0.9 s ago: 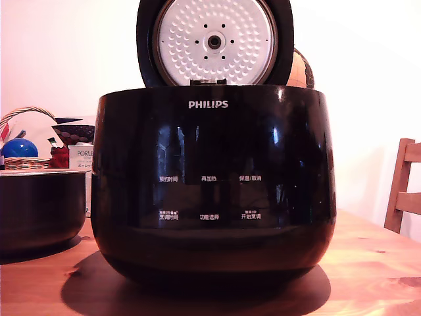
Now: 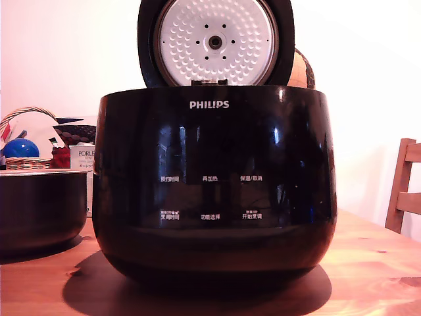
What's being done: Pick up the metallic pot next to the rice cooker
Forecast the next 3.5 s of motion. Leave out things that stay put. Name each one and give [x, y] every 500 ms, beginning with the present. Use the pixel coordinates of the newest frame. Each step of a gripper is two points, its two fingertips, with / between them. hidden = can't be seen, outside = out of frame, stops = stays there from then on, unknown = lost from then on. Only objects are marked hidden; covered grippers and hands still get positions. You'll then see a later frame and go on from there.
dark metallic pot: [30, 213] [30, 213] [30, 213] [30, 213] [27, 213] [21, 198] [17, 149] [28, 97]
black robot gripper: outside [14, 115]/[2, 109] [40, 173]/[25, 173] [45, 192]/[29, 184] [36, 193]/[30, 187] [19, 173]/[16, 168] [4, 122]/[3, 117] [3, 66]/[1, 61]

